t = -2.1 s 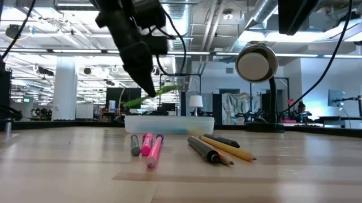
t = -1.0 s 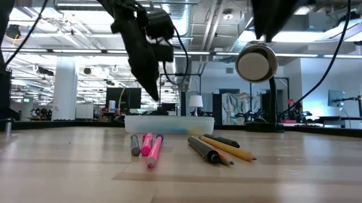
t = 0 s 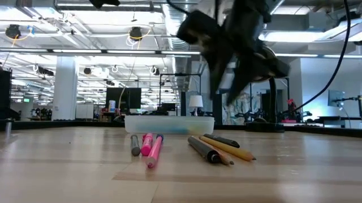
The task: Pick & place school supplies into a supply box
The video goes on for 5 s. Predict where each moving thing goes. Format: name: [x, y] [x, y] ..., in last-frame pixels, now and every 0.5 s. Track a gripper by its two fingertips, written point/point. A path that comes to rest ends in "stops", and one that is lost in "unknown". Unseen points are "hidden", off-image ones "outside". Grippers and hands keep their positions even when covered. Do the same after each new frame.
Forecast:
black capped pen: [221, 140] [221, 140] [226, 141] [233, 141] [266, 142] [280, 143] [279, 136] [260, 116] [222, 94] [192, 92] [181, 97]
robot's right gripper: [212, 102]/[225, 107] [214, 123]/[227, 127] [213, 142]/[226, 144] [223, 143]/[229, 144] [271, 147]/[274, 146] [277, 148]/[282, 148] [276, 146]/[278, 146] [254, 119]/[255, 120] [212, 92]/[212, 93] [190, 91]/[190, 91] [183, 101]/[183, 101]

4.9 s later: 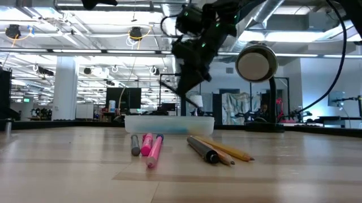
black capped pen: [180, 95] [186, 104] hidden hidden hidden hidden hidden hidden hidden hidden hidden
gray pen: [135, 145] [135, 145] [135, 145] [135, 145] [135, 145] [135, 145] [135, 145] [130, 145] [125, 145] [112, 144] [98, 144]
robot's left gripper: [117, 4]/outside [118, 4]/outside [118, 4]/outside [117, 9]/outside [122, 38]/[116, 29] [129, 78]/[118, 72] [130, 121]/[114, 120] [140, 130]/[125, 132] [125, 147]/[108, 149] [89, 141]/[79, 141] [87, 123]/[80, 122]
robot's right gripper: [178, 96]/[178, 96] [183, 105]/[184, 105] [180, 104]/[182, 105] [179, 91]/[184, 95] [196, 82]/[201, 86] [228, 80]/[235, 84] [259, 76]/[269, 80] [272, 72]/[282, 77] [276, 73]/[285, 77] [279, 74]/[288, 78] [276, 74]/[285, 78]

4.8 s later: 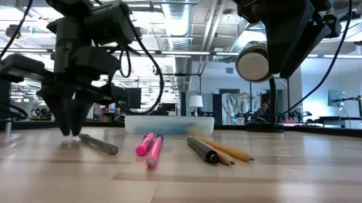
gray pen: [98, 144] [98, 144] [99, 144] [103, 143] [102, 141] [89, 138] [75, 135] [80, 122] [97, 108] [143, 104] hidden
pink pencil with blue eraser: [155, 151] [155, 151] [155, 151] [155, 151] [157, 151] [162, 151] [168, 151] stops
robot's left gripper: [75, 134]/[69, 134] [105, 111]/[85, 109] [108, 134]/[84, 134] [99, 150]/[85, 150] [88, 153]/[83, 154] [85, 153]/[82, 153] [62, 137]/[60, 137] [60, 134]/[58, 134] [97, 106]/[96, 106] [146, 101]/[146, 102] [161, 112]/[161, 112]
robot's right gripper: [276, 74]/[285, 78] [274, 75]/[283, 78] [269, 76]/[278, 79] [269, 76]/[278, 80] [270, 76]/[279, 80] [270, 76]/[279, 80] [269, 76]/[277, 80] [266, 77]/[275, 80] [259, 78]/[267, 81] [252, 80]/[260, 83] [252, 80]/[262, 83]

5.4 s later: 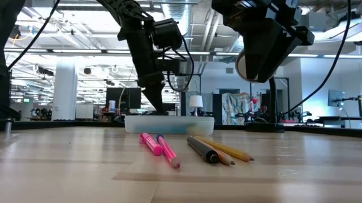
yellow pencil: [225, 148] [225, 148] [225, 148] [225, 148] [225, 148] [225, 148] [236, 148] [284, 148] [291, 148] [301, 148] [303, 147]
robot's left gripper: [160, 110]/[161, 111] [149, 70]/[147, 67] [129, 36]/[128, 33] [124, 31]/[123, 28] stops
robot's right gripper: [252, 80]/[261, 83] [212, 74]/[224, 82] [212, 98]/[225, 106] [212, 132]/[226, 139] [213, 140]/[227, 145] [207, 149]/[221, 155] [227, 157]/[237, 159] [268, 153]/[271, 152] [277, 153]/[286, 152] [289, 152]/[296, 150] [293, 149]/[294, 149]

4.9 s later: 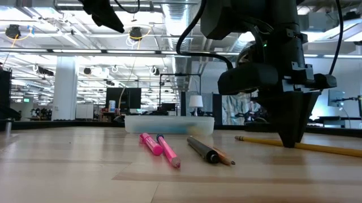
yellow pencil: [303, 147] [303, 147] [303, 147] [295, 135] [257, 106] [208, 97] [184, 95] [180, 99] hidden hidden hidden
robot's left gripper: [123, 32]/[122, 28] [124, 31]/[123, 27] [124, 31]/[123, 27] [124, 31]/[123, 27] [124, 31]/[123, 27] [121, 32]/[121, 27] [120, 32]/[120, 25] [121, 30]/[121, 24] [122, 29]/[123, 23] [122, 24]/[119, 16] [141, 46]/[131, 41]
robot's right gripper: [293, 150]/[295, 149] [292, 149]/[292, 149] [292, 149]/[292, 149] [281, 136]/[281, 136] [247, 103]/[247, 103] [206, 99]/[206, 99] [184, 96]/[184, 96] [180, 103]/[180, 103] [180, 103]/[182, 104] [181, 80]/[185, 83] [219, 57]/[224, 59]

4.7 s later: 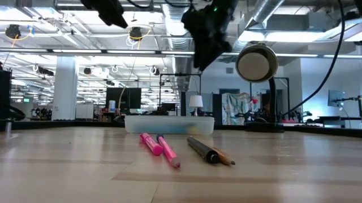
pink marker: [151, 144] [151, 144] [151, 144] [151, 144] [151, 144] [151, 144] [152, 144] [156, 144] [159, 143] [137, 142] [117, 139]
pink pencil with blue eraser: [169, 151] [169, 151] [169, 151] [172, 151] [186, 150] [201, 148] [210, 148] stops
dark gray marker: [204, 150] [204, 150] [204, 150] [206, 150] [217, 148] [228, 146] [235, 145] stops
orange-brown pencil: [214, 151] [214, 151] [214, 151] [217, 151] [231, 149] [245, 148] [253, 147] stops
robot's left gripper: [126, 26]/[121, 20] [145, 72]/[133, 68] [152, 104]/[136, 104] [160, 127]/[142, 129] [155, 140]/[137, 142] [151, 142]/[132, 143] [146, 143]/[128, 145] [138, 146]/[119, 147] [131, 147]/[120, 147] [106, 150]/[99, 149] [94, 141]/[89, 141]
robot's right gripper: [195, 68]/[199, 71] [240, 52]/[245, 54] [307, 44]/[314, 46] outside outside outside stops

